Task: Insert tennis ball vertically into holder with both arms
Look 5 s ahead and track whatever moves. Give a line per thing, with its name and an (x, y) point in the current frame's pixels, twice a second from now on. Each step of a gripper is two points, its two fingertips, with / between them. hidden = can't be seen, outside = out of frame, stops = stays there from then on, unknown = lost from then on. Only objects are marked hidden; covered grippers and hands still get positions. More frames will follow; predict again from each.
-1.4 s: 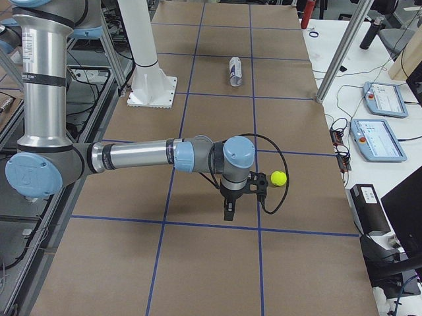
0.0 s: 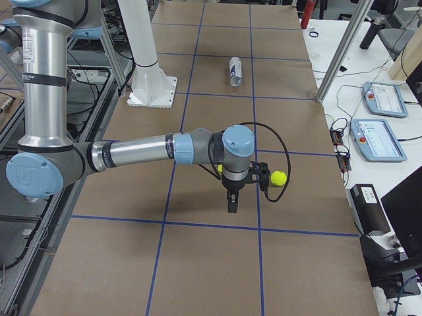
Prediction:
robot's left gripper: outside (254, 2)/(246, 7) (255, 26)/(242, 31) (238, 51)/(224, 54) (240, 65)/(225, 67) (243, 70)/(229, 71) (244, 74)/(230, 75) (242, 77)/(228, 78) (243, 79)/(229, 81) stops

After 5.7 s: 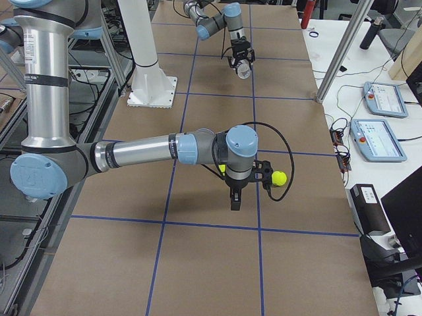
clear tennis ball can: (243, 65) (249, 59) (251, 60) (251, 62) (250, 66) (249, 68) (247, 70) (246, 71) stops
robot's left gripper: (249, 70)/(237, 74) (259, 52)/(247, 58) (262, 41)/(251, 45) (258, 45)/(249, 48) (257, 50)/(248, 54) (255, 53)/(246, 57) (255, 55)/(246, 59) (254, 55)/(245, 59) (254, 55)/(243, 59) (253, 51)/(242, 55) (255, 40)/(243, 44)
robot's right gripper: (234, 184)/(234, 207) (235, 183)/(236, 205) (236, 182)/(236, 204) (238, 181)/(238, 203) (238, 181)/(238, 203) (238, 181)/(238, 203) (238, 181)/(238, 204) (238, 181)/(238, 204) (238, 181)/(239, 203) (238, 181)/(238, 204) (240, 178)/(241, 200)

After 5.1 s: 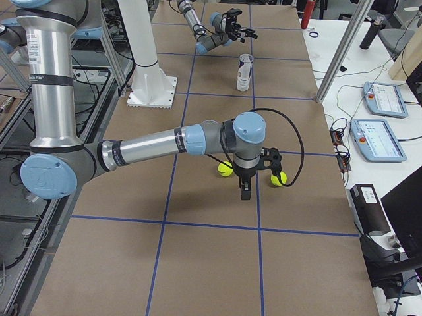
yellow tennis ball: (226, 169) (226, 169) (226, 169) (226, 169) (226, 169) (226, 169) (226, 169) (226, 169) (228, 161) (232, 149) (238, 134)
robot's left gripper: (256, 38)/(244, 41) (257, 31)/(247, 34) (252, 36)/(242, 38) (249, 38)/(240, 40) (250, 38)/(240, 41) (250, 39)/(240, 41) (250, 38)/(240, 41) (250, 38)/(240, 41) (250, 38)/(240, 41) (250, 39)/(241, 41) (247, 49)/(238, 51)
robot's right gripper: (242, 176)/(244, 198) (242, 169)/(243, 191) (241, 161)/(242, 182) (240, 149)/(239, 167) (233, 153)/(232, 169) (231, 163)/(232, 179) (231, 161)/(232, 177) (228, 161)/(229, 176) (227, 162)/(227, 176) (228, 152)/(229, 164) (239, 128)/(240, 139)

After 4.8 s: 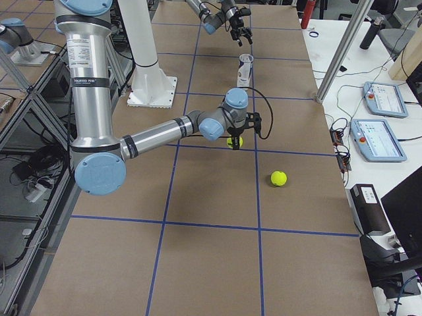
yellow tennis ball: (235, 142) (245, 118) (252, 101) (252, 96) (252, 95) (252, 94) (251, 93) (251, 93) (251, 93) (251, 92) (251, 86)
robot's left gripper: (250, 44)/(240, 47) (242, 56)/(232, 59) (239, 65)/(229, 68) (241, 72)/(230, 76) (242, 74)/(232, 78) (243, 74)/(233, 78) (245, 72)/(235, 77) (246, 72)/(236, 77) (248, 75)/(238, 80) (250, 75)/(240, 80) (251, 75)/(241, 80)
robot's right gripper: (234, 136)/(235, 148) (247, 111)/(248, 122) (252, 96)/(252, 107) (252, 92)/(252, 103) (251, 91)/(252, 102) (251, 89)/(251, 101) (251, 88)/(251, 99) (251, 88)/(251, 100) (251, 89)/(251, 101) (251, 89)/(251, 100) (250, 82)/(250, 93)

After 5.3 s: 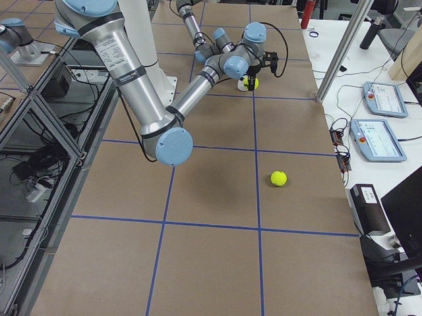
yellow tennis ball: (251, 83) (252, 71) (256, 50) (255, 45) (253, 47) (253, 50) (252, 53) (252, 56) (252, 58) (251, 59) (250, 65)
robot's right gripper: (250, 79)/(251, 90) (252, 68)/(252, 79) (256, 44)/(255, 56) (258, 36)/(257, 47) (254, 44)/(252, 53) (254, 48)/(252, 57) (254, 45)/(252, 57) (255, 41)/(252, 54) (256, 43)/(256, 48) (256, 52)/(256, 52) (253, 55)/(253, 55)

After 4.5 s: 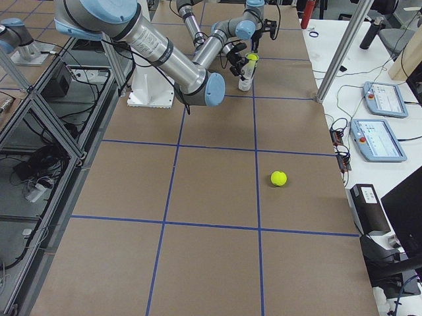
yellow tennis ball: (251, 59) (250, 65) (248, 71) stops
yellow tennis ball: (278, 178) (278, 178) (278, 178) (278, 178) (278, 178) (278, 178) (278, 178) (278, 178) (278, 178) (280, 164) (283, 135)
robot's right gripper: (255, 52)/(255, 52) (253, 54)/(253, 54) (265, 47)/(265, 47) (296, 70)/(297, 81) (296, 119)/(302, 136) (286, 155)/(293, 170) (277, 165)/(285, 180) (275, 170)/(283, 184) (275, 172)/(282, 186) (276, 172)/(282, 183) (287, 154)/(292, 165)

